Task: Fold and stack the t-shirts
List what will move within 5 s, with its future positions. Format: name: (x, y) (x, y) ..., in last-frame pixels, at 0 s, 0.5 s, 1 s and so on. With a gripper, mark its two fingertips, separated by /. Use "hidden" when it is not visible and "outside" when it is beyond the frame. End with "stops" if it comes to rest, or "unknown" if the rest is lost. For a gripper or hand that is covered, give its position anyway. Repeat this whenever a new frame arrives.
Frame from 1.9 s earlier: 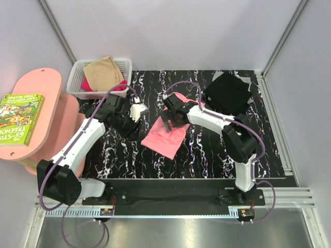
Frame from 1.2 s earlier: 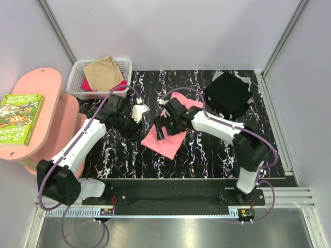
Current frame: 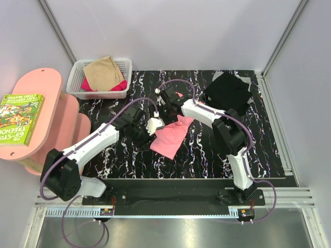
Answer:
robot's left gripper: (146, 143)/(149, 149) (155, 145)/(157, 151) (154, 149)/(157, 155) (154, 150)/(157, 156) (151, 154)/(153, 160) (144, 137)/(146, 143) (110, 105)/(115, 108) (113, 109)/(118, 111) stops
robot's right gripper: (152, 127)/(165, 124) (154, 116)/(168, 114) (158, 108)/(171, 107) (159, 122)/(172, 126) (165, 129)/(177, 135) (165, 125)/(176, 129) (152, 161)/(164, 147) (163, 158)/(169, 144) (150, 165)/(157, 150) (156, 158)/(162, 144) (156, 156)/(163, 144)

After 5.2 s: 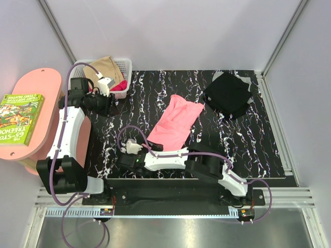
pink t-shirt: (173, 129) (173, 129) (170, 136) (165, 143) (164, 144) (157, 148) (146, 156) (149, 151) (151, 147) stops
robot's left gripper: (114, 111)/(120, 113) (114, 110)/(120, 113) (114, 110)/(119, 112) (114, 109)/(119, 111) (114, 109)/(119, 111) (114, 109)/(119, 111) (113, 109)/(119, 112) (113, 109)/(119, 112) (116, 111)/(121, 115) (140, 136)/(144, 140) (147, 155)/(150, 159)
robot's right gripper: (156, 156)/(162, 145) (156, 154)/(158, 152) (156, 155)/(156, 155) (141, 179)/(141, 179) (145, 153)/(145, 153) (138, 152)/(138, 152) (135, 164)/(135, 164) (152, 132)/(152, 132) (160, 132)/(174, 123) (158, 122)/(171, 121) (160, 125)/(170, 129)

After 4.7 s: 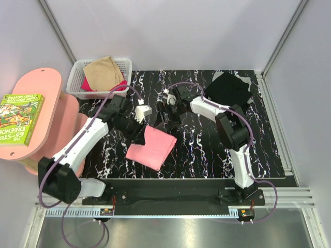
pink t-shirt: (151, 147) (151, 147) (151, 147) (149, 146) (147, 150) (146, 153) (145, 154) (158, 136) (174, 113) (189, 93) (204, 79)
robot's left gripper: (142, 140)/(145, 144) (148, 160)/(151, 164) (147, 161)/(150, 164) (141, 157)/(143, 161) (132, 151)/(135, 155) (133, 143)/(136, 146) (133, 144)/(136, 146) (127, 131)/(130, 133) (124, 129)/(127, 131) (122, 129)/(125, 131) (120, 130)/(123, 132)
robot's right gripper: (155, 127)/(166, 128) (160, 125)/(170, 128) (158, 124)/(167, 128) (156, 131)/(164, 135) (153, 145)/(162, 148) (151, 153)/(159, 157) (156, 159)/(156, 159) (163, 149)/(163, 149) (182, 103)/(182, 103) (199, 93)/(199, 93) (206, 73)/(206, 73)

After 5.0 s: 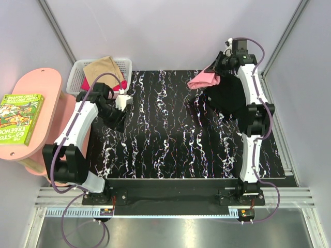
pink t-shirt: (204, 79) (232, 79) (237, 91) (239, 98) stops
robot's left gripper: (120, 130)/(123, 132) (119, 130)/(123, 132) (120, 130)/(124, 132) (121, 130)/(125, 132) (121, 130)/(125, 132) (121, 130)/(125, 133) (122, 131)/(126, 133) (122, 131)/(126, 133) (122, 130)/(126, 132) (122, 130)/(126, 132) (122, 119)/(127, 121)
robot's right gripper: (206, 73)/(206, 73) (233, 73)/(233, 73) (236, 107)/(237, 108) (241, 104)/(256, 112) (232, 71)/(244, 83) (226, 81)/(232, 95) (226, 72)/(231, 87) (225, 89)/(228, 104) (233, 59)/(234, 73) (227, 73)/(227, 87) (207, 60)/(214, 67)

